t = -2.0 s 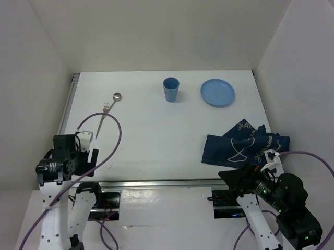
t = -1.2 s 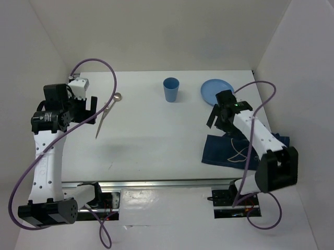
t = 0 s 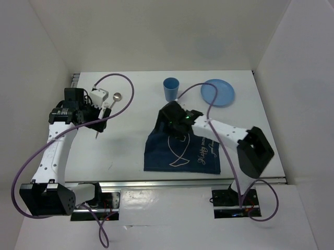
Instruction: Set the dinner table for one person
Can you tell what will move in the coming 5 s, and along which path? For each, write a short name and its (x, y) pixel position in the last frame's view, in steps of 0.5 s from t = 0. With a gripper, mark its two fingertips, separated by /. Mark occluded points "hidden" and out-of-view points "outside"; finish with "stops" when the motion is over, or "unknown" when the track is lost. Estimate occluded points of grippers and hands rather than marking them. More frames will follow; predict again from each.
navy cloth placemat with fish design: (182, 145) (184, 143) (182, 143) (172, 146) (175, 147) (175, 147) (175, 147) (177, 149) (184, 149) (185, 149) (188, 149)
robot's left gripper: (89, 119)/(106, 126) (125, 148)/(133, 159) (137, 156)/(144, 165) (134, 148)/(134, 148) (120, 117)/(131, 127) (124, 151)/(134, 161) (121, 157)/(128, 164) (127, 162)/(127, 162) (135, 144)/(144, 152) (135, 152)/(143, 158) (141, 161)/(141, 161)
robot's right gripper: (155, 132)/(171, 137) (198, 116)/(214, 124) (212, 129)/(221, 134) (203, 149)/(208, 152) (183, 135)/(199, 140) (178, 116)/(192, 117) (177, 109)/(190, 109) (179, 114)/(179, 114) (202, 118)/(202, 118) (203, 118)/(203, 118) (206, 112)/(206, 112)

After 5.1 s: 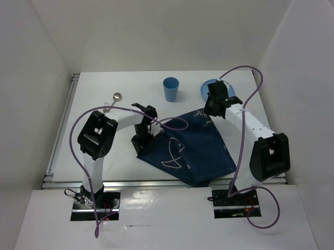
navy cloth placemat with fish design: (189, 148) (176, 119) (173, 113) (161, 118) (160, 128) (160, 129) (160, 130) (160, 130) (164, 136) (167, 141) (167, 141)
robot's left gripper: (139, 155)/(139, 155) (121, 100)/(121, 100) (104, 94)/(104, 94) (97, 92)/(97, 92) (113, 99)/(113, 99) (111, 92)/(122, 103) (106, 112)/(118, 123) (110, 139)/(121, 149) (117, 149)/(127, 161) (117, 149)/(126, 161) (101, 111)/(118, 119)
robot's right gripper: (208, 112)/(208, 112) (224, 90)/(224, 90) (228, 90)/(228, 90) (221, 90)/(221, 90) (206, 102)/(206, 102) (198, 100)/(210, 102) (203, 125)/(216, 128) (201, 143)/(201, 143) (207, 149)/(207, 149) (208, 151)/(213, 154) (210, 117)/(222, 127)

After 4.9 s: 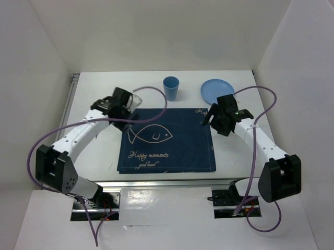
blue plate: (218, 93) (218, 93) (217, 91) (209, 90) (191, 94) (164, 137) (164, 143) stops
robot's left gripper: (110, 118)/(125, 129) (94, 115)/(112, 121) (89, 120)/(106, 124) (89, 120)/(107, 124) (91, 119)/(108, 123) (90, 119)/(108, 122) (89, 119)/(107, 122) (89, 119)/(106, 123) (92, 125)/(104, 130) (100, 125)/(102, 126) (101, 128)/(102, 128)
robot's right gripper: (205, 124)/(218, 132) (225, 105)/(231, 117) (224, 99)/(226, 104) (226, 104)/(226, 104) (210, 100)/(210, 100) (183, 141)/(183, 141) (179, 142)/(184, 143) (176, 109)/(189, 111) (178, 114)/(191, 115) (181, 113)/(194, 114) (183, 111)/(197, 113)

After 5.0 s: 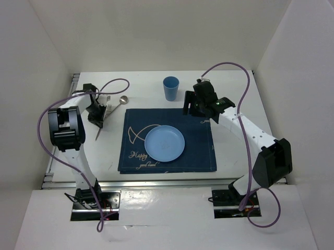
metal fork: (103, 121) (101, 117) (128, 133) (135, 139) (137, 140) (138, 139) stops
robot's left gripper: (101, 128)/(102, 128) (100, 123)/(100, 123) (128, 139)/(128, 139) (137, 146)/(137, 146) (137, 146)/(137, 146) (134, 143)/(143, 143) (133, 143)/(143, 143) (126, 118)/(136, 118) (117, 104)/(124, 108) (113, 111)/(119, 113) (118, 111)/(118, 111)
robot's right gripper: (183, 111)/(196, 113) (186, 112)/(199, 114) (190, 114)/(204, 116) (196, 115)/(210, 118) (196, 108)/(211, 111) (194, 107)/(210, 109) (197, 102)/(213, 105) (191, 106)/(206, 108) (184, 106)/(199, 108) (182, 107)/(196, 108) (181, 104)/(195, 105)

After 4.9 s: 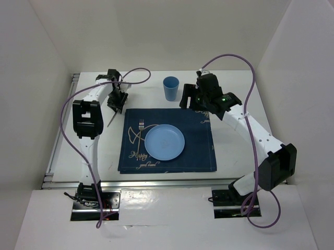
metal spoon: (118, 110) (113, 108) (113, 98) (126, 96) (133, 104) (136, 108) (182, 106) (193, 133) (193, 137) (195, 139) (195, 139)
robot's left gripper: (116, 112)/(121, 113) (117, 111)/(117, 111) (113, 101)/(113, 101) (131, 99)/(131, 99) (137, 110)/(137, 110) (136, 110)/(137, 110) (109, 96)/(118, 95) (105, 106)/(114, 106) (103, 106)/(112, 106) stops
robot's right gripper: (181, 104)/(195, 106) (176, 107)/(189, 107) (154, 119)/(166, 117) (134, 120)/(142, 119) (129, 123)/(137, 123) (132, 123)/(132, 123) (179, 119)/(179, 120) (191, 145)/(191, 145) (191, 147)/(192, 148) (190, 147)/(194, 151) (192, 147)/(197, 152)

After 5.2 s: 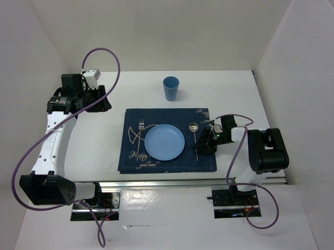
blue cup: (171, 88) (171, 88) (171, 88) (171, 88) (171, 88) (171, 88) (178, 91) (195, 101) (199, 109) (197, 109) (196, 110)
robot's right gripper: (192, 148)/(196, 152) (189, 150)/(194, 154) (193, 144)/(197, 145) (182, 74)/(193, 77) (174, 76)/(184, 77) (174, 83)/(178, 84) (184, 86)/(185, 86) (203, 107)/(204, 107) (207, 108)/(208, 108) (203, 108)/(204, 108) (197, 105)/(209, 107)

